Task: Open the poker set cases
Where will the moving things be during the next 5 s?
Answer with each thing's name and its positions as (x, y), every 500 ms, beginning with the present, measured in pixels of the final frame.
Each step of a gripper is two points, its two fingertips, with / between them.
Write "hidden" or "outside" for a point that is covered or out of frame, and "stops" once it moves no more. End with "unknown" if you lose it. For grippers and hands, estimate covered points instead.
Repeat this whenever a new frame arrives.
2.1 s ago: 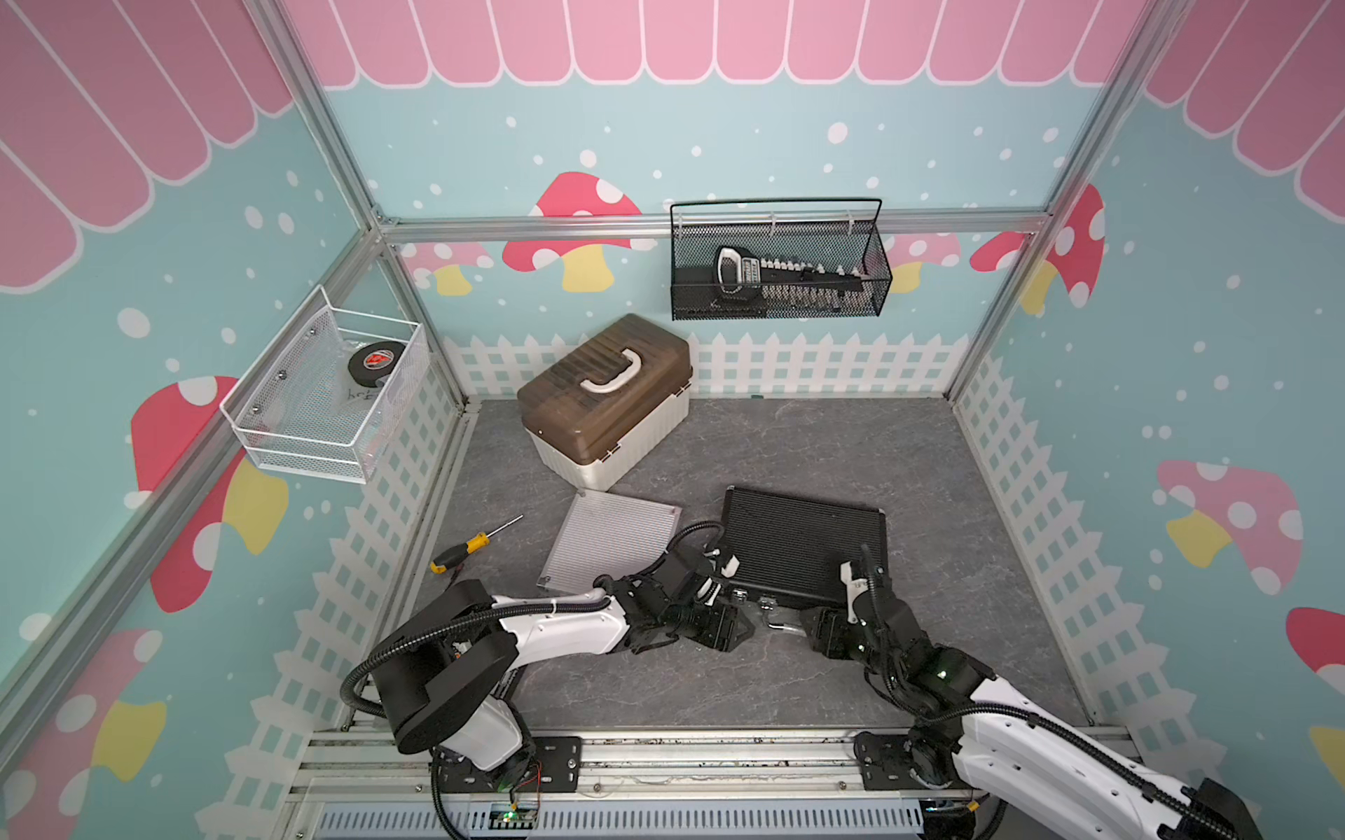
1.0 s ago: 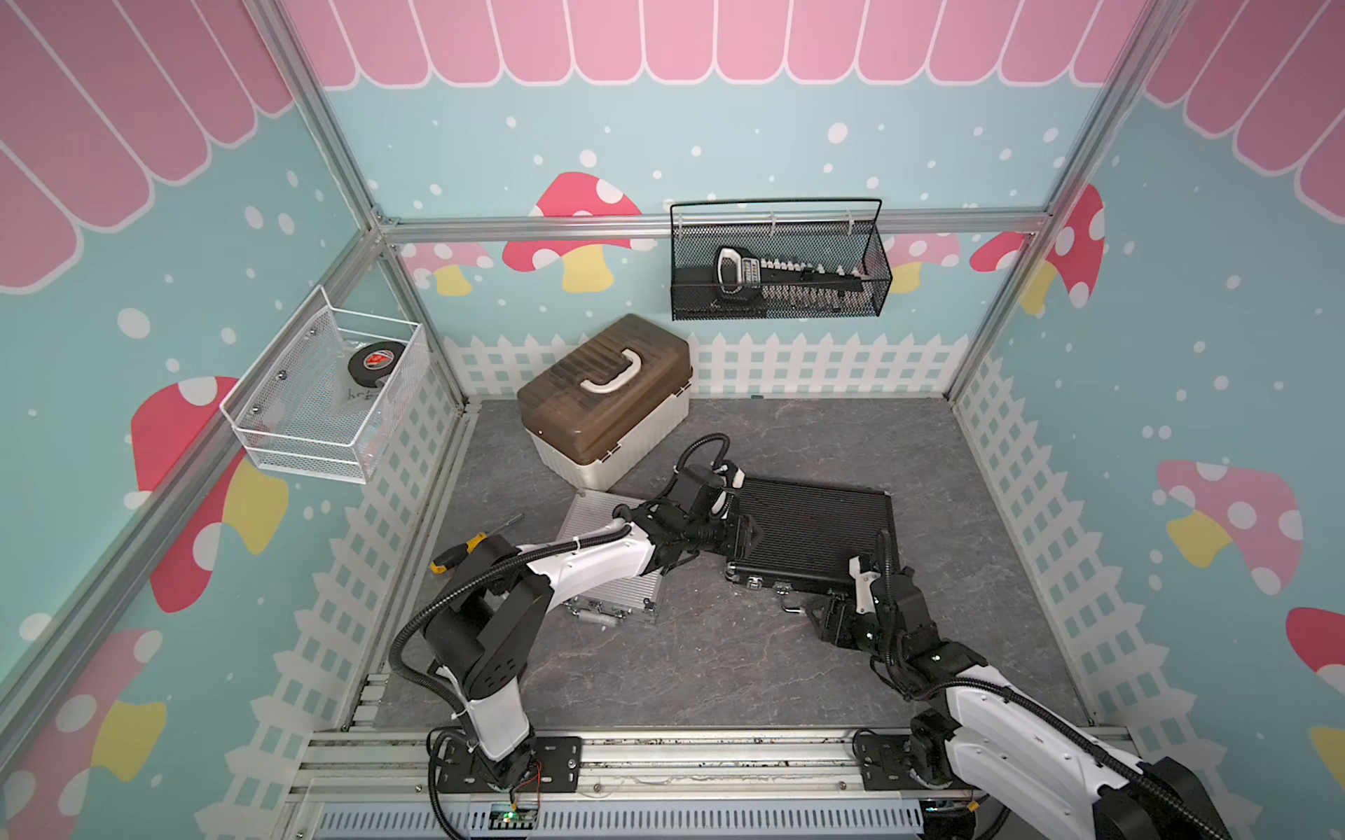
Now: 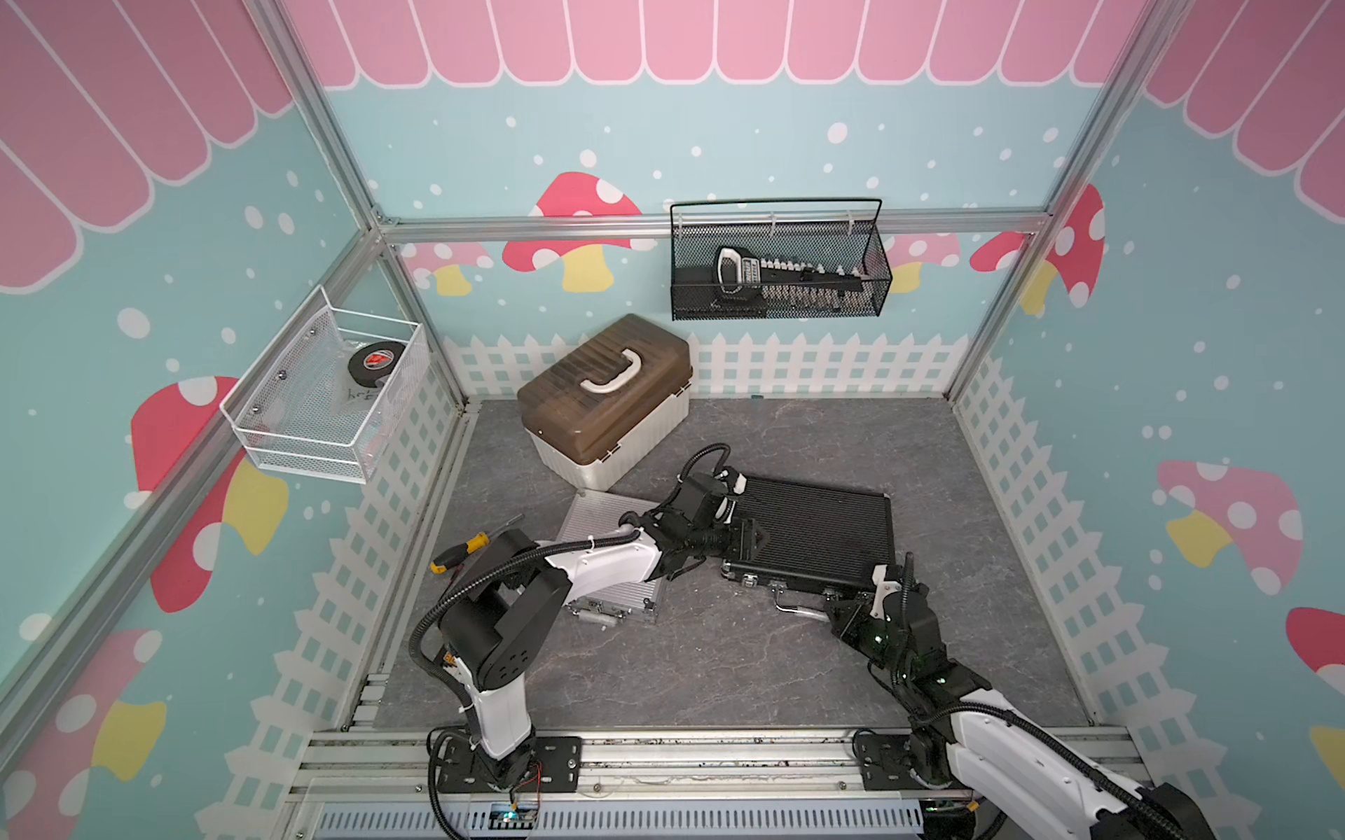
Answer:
black poker case: (807, 535) (809, 533) (810, 533) (810, 532) (804, 524) (798, 517) (794, 510) stops
robot's left gripper: (744, 536)/(768, 539) (782, 550)/(794, 591) (799, 605)/(797, 642) (802, 594)/(802, 622) (800, 581)/(801, 597) (792, 579)/(792, 583) (798, 527)/(799, 533) (795, 524)/(796, 529) (790, 524)/(790, 529) stops
robot's right gripper: (828, 604)/(830, 606) (830, 602)/(833, 604) (831, 602)/(833, 604) (835, 599)/(836, 601) (843, 594)/(844, 596) (838, 562)/(842, 567) (846, 518)/(862, 514) (825, 541)/(836, 524) (816, 530)/(824, 509) (818, 533)/(828, 511) (809, 521)/(818, 500)

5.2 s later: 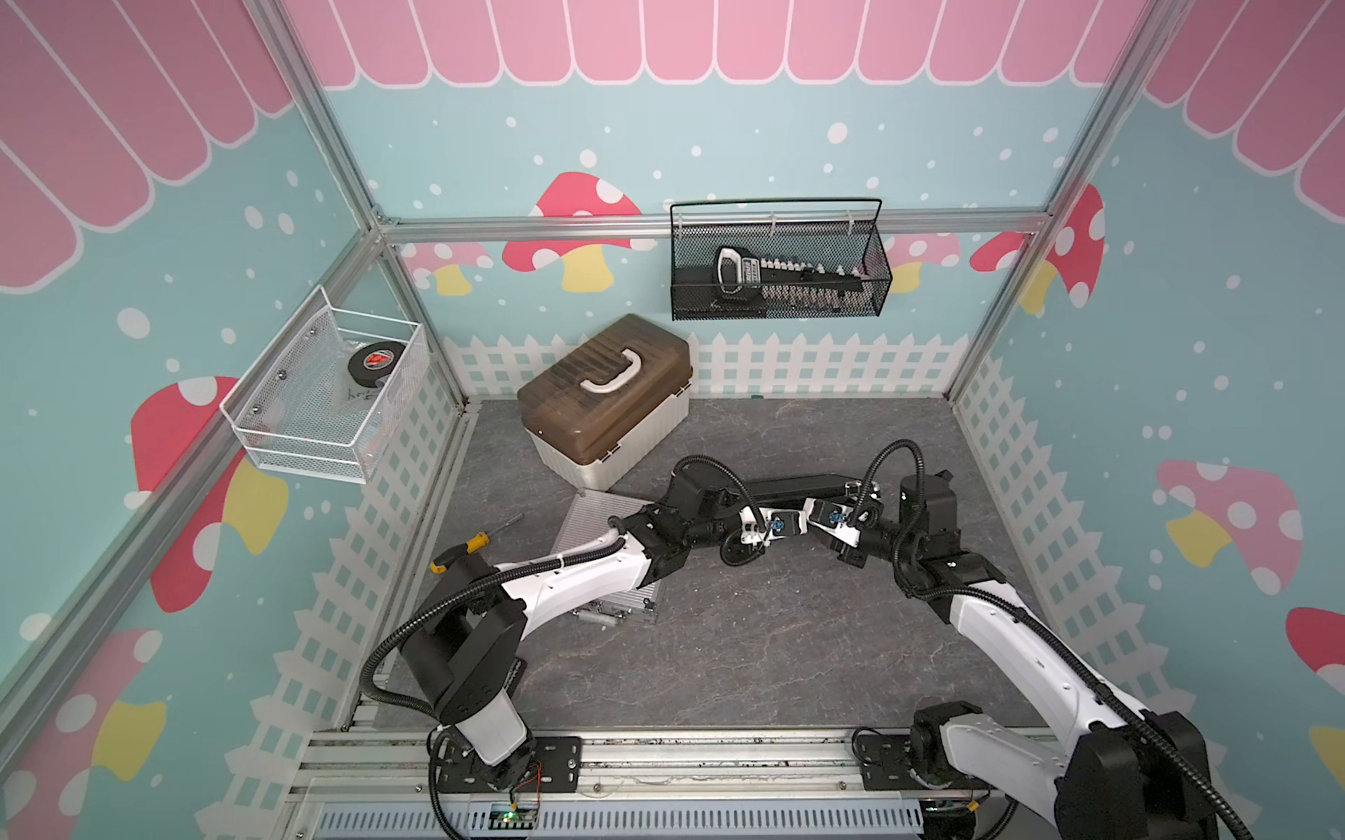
black poker case: (794, 506) (797, 510) (801, 519) (800, 527) (796, 536) (792, 544) (794, 546) (808, 546) stops
robot's left gripper: (787, 518)/(787, 523) (785, 514)/(786, 519) (762, 442)/(775, 484) (723, 487)/(719, 530) (747, 483)/(736, 527) (743, 496)/(731, 536) stops
robot's right gripper: (804, 524)/(811, 503) (802, 518)/(803, 513) (806, 529)/(807, 524) (804, 531)/(805, 526) (807, 543)/(809, 539) (810, 548)/(812, 543) (809, 563)/(831, 507) (797, 567)/(809, 508) (792, 553)/(801, 506) (794, 555)/(805, 506) (815, 555)/(824, 517)

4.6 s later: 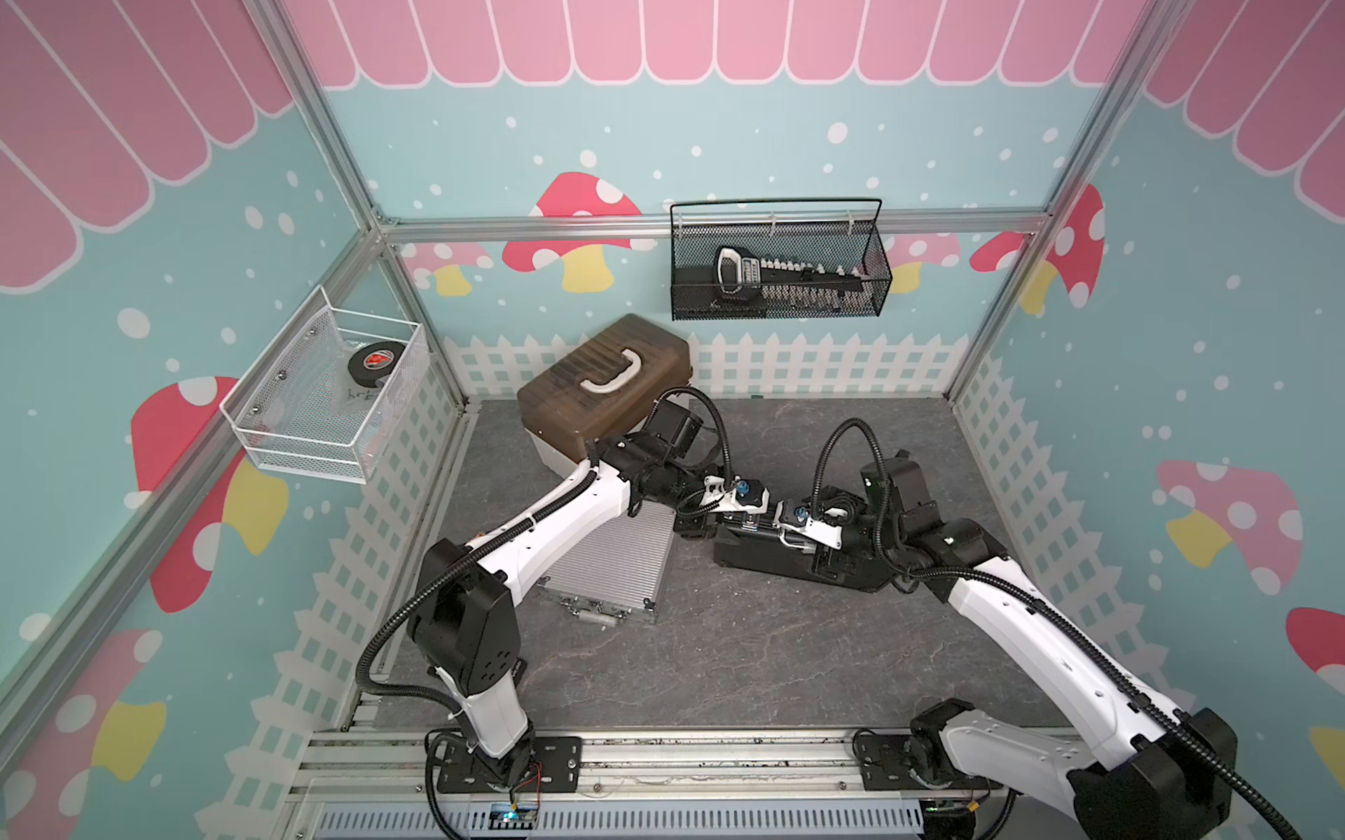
robot's left gripper: (743, 502)/(737, 539) (748, 501)/(740, 539) (742, 467)/(737, 525) (743, 470)/(736, 530) (748, 465)/(744, 514) (748, 464)/(744, 509) (749, 468)/(744, 511) (753, 468)/(748, 508) (751, 464)/(749, 501) (752, 462)/(751, 495) (764, 442)/(765, 471)

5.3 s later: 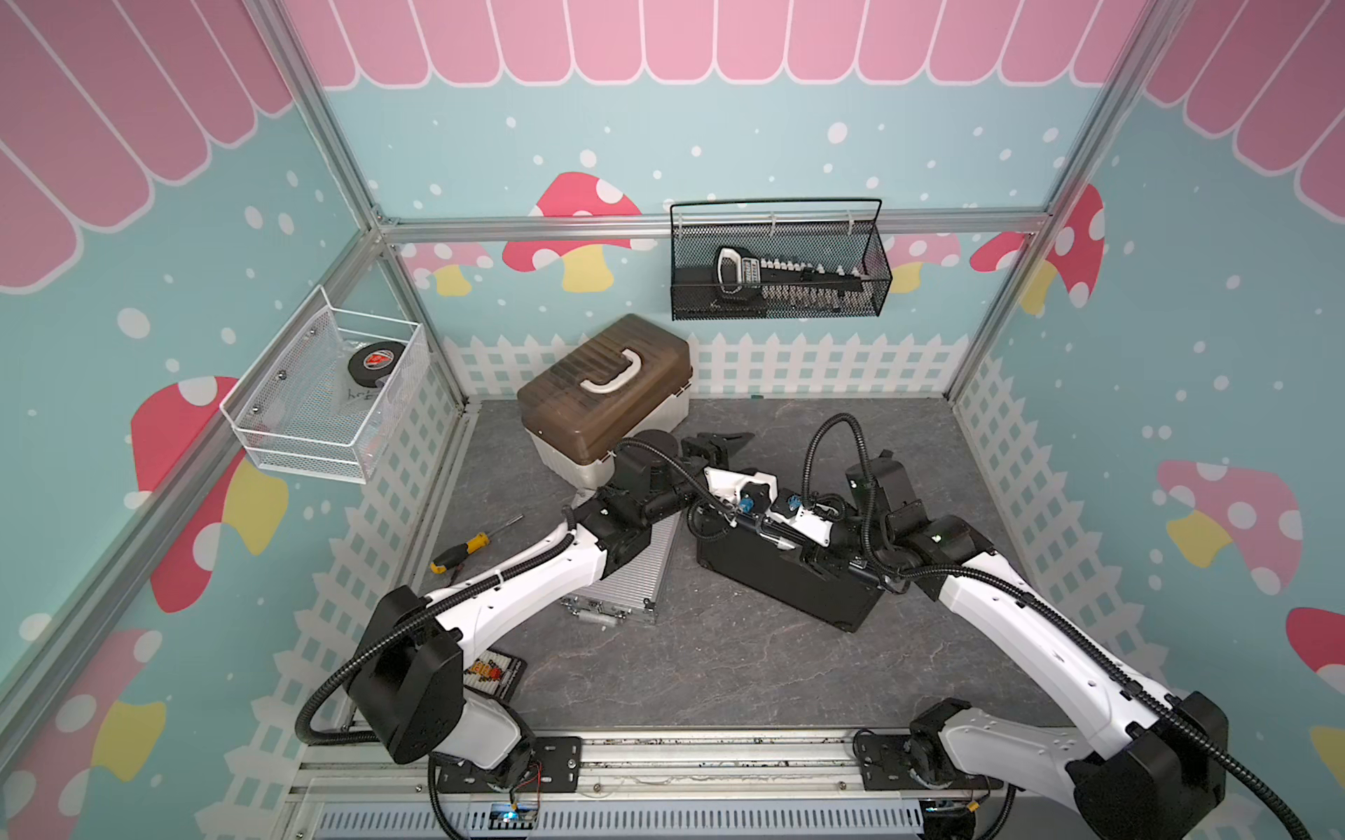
black poker case: (792, 559) (778, 559) (788, 542) (794, 540) (793, 540) (796, 539) (783, 522) (788, 529) stops
robot's left gripper: (750, 435)/(754, 467) (690, 393)/(713, 434) (664, 417)/(699, 444) (650, 438)/(687, 460) (648, 436)/(686, 457) (660, 471)/(697, 471) (660, 481)/(692, 474) (652, 476)/(684, 467) (685, 506)/(719, 499) (691, 528)/(725, 518) (707, 538)/(737, 527)
robot's right gripper: (782, 556)/(794, 522) (774, 566)/(784, 529) (789, 558)/(796, 524) (791, 566)/(796, 533) (789, 569)/(794, 534) (797, 573)/(800, 542) (791, 576)/(790, 558) (804, 617)/(808, 577) (839, 514)/(873, 506) (858, 555)/(888, 570) (849, 559)/(876, 574)

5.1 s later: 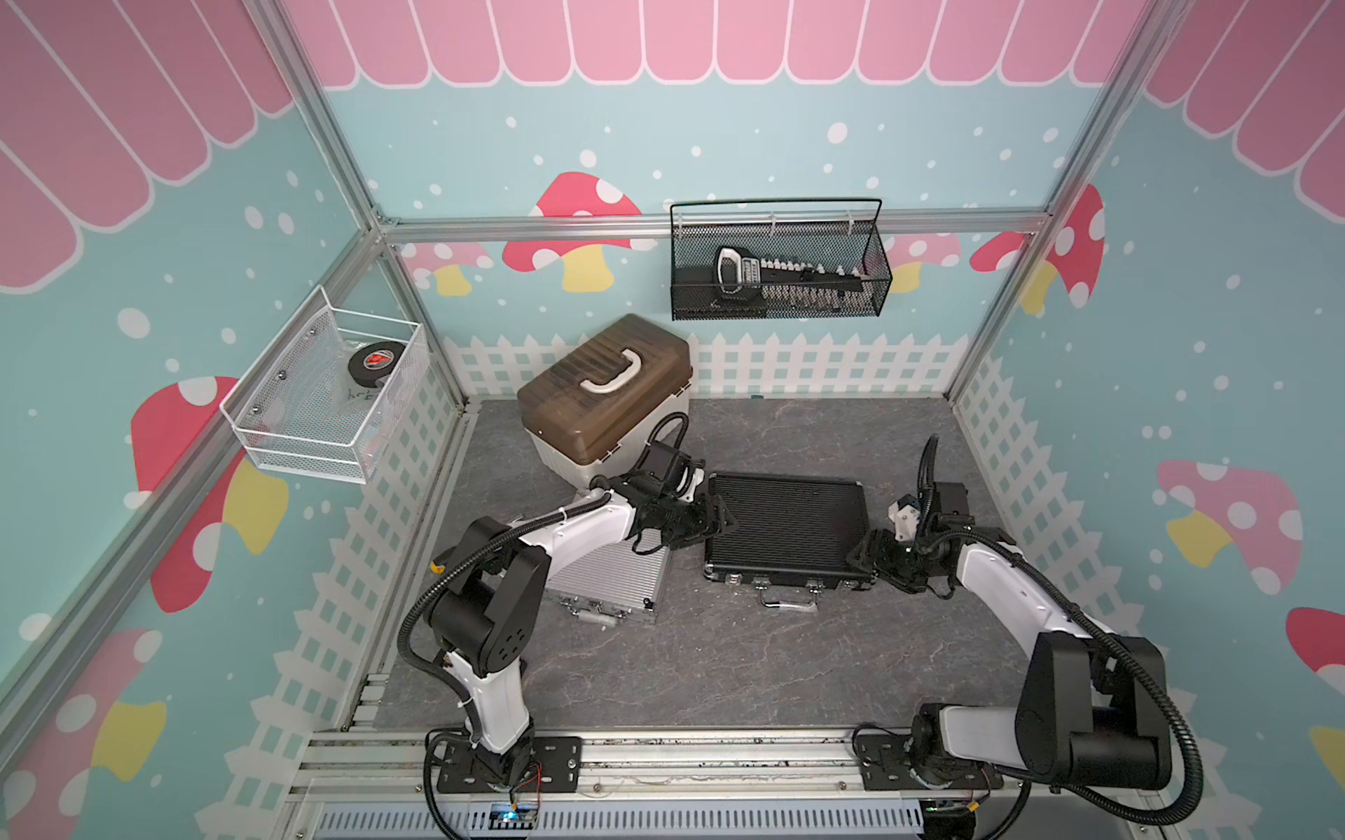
black poker case: (788, 531) (788, 531) (788, 531) (788, 531) (788, 531) (790, 529) (791, 521) (795, 505) stops
robot's left gripper: (707, 538)/(737, 527) (706, 538)/(738, 527) (707, 542)/(742, 529) (708, 540)/(742, 526) (708, 527)/(741, 511) (710, 498)/(743, 479) (712, 463)/(738, 438) (721, 431)/(740, 398) (726, 407)/(745, 368) (710, 393)/(733, 356) (604, 417)/(649, 393)
robot's right gripper: (849, 558)/(875, 574) (848, 556)/(874, 573) (848, 555)/(873, 572) (853, 551)/(876, 566) (859, 533)/(880, 549) (870, 495)/(887, 514) (877, 455)/(890, 478) (884, 422)/(896, 451) (891, 408)/(899, 439) (906, 395)/(911, 427) (900, 384)/(922, 408)

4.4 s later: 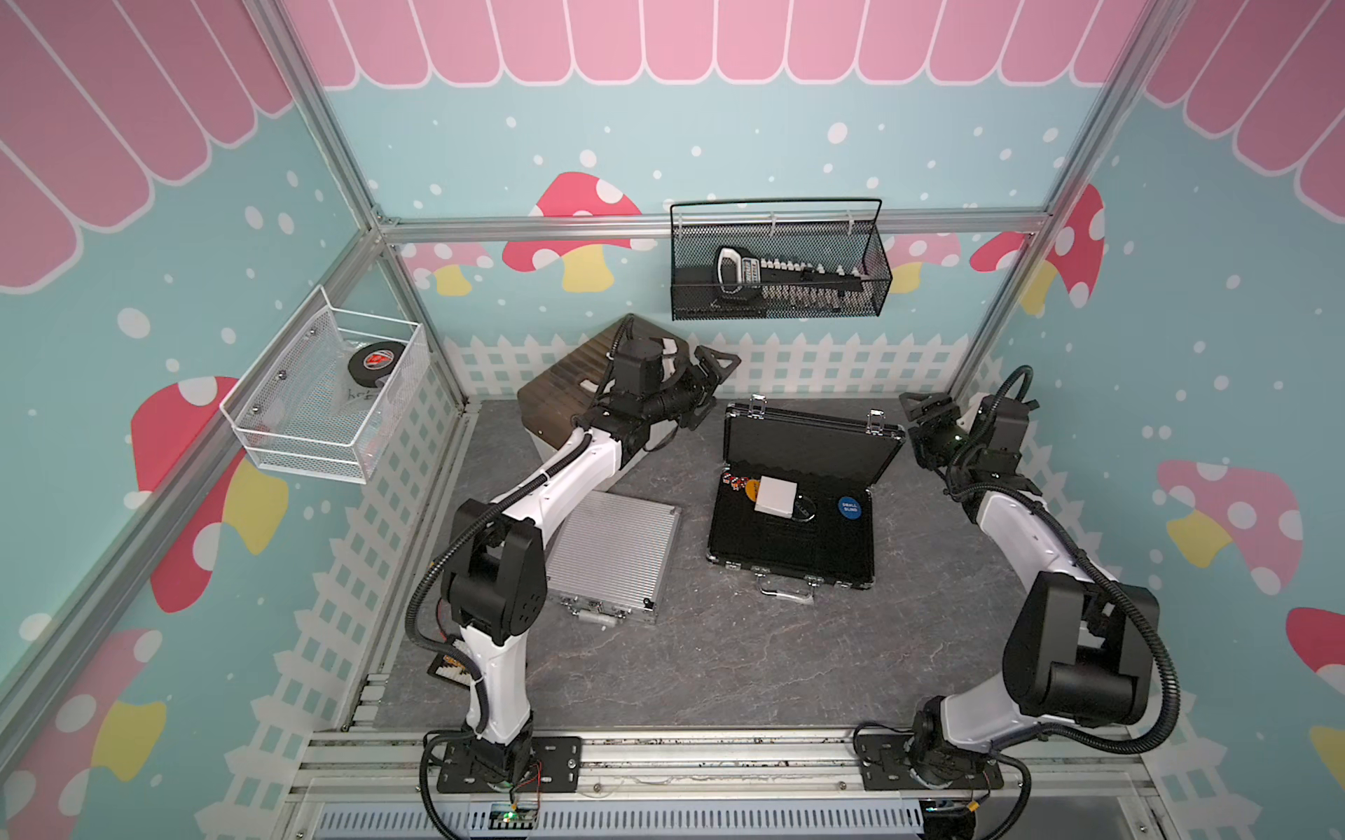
silver poker case: (612, 552) (612, 552) (612, 552) (612, 552) (642, 557) (661, 559) stops
robot's left gripper: (716, 396)/(737, 359) (633, 406)/(675, 382) (502, 545)/(535, 504) (540, 553)/(566, 515) (586, 582)/(613, 546) (607, 591)/(634, 554) (599, 582)/(628, 546) (600, 586)/(628, 549) (600, 586)/(627, 548) (576, 563)/(614, 535) (536, 511)/(591, 505)
robot's right gripper: (905, 395)/(910, 427) (920, 389)/(938, 418) (656, 523)/(684, 511) (622, 613)/(635, 596) (671, 637)/(682, 613) (707, 640)/(727, 619) (693, 628)/(711, 613) (678, 627)/(690, 615) (680, 625)/(688, 616) (681, 610)/(692, 593) (697, 606)/(702, 578)

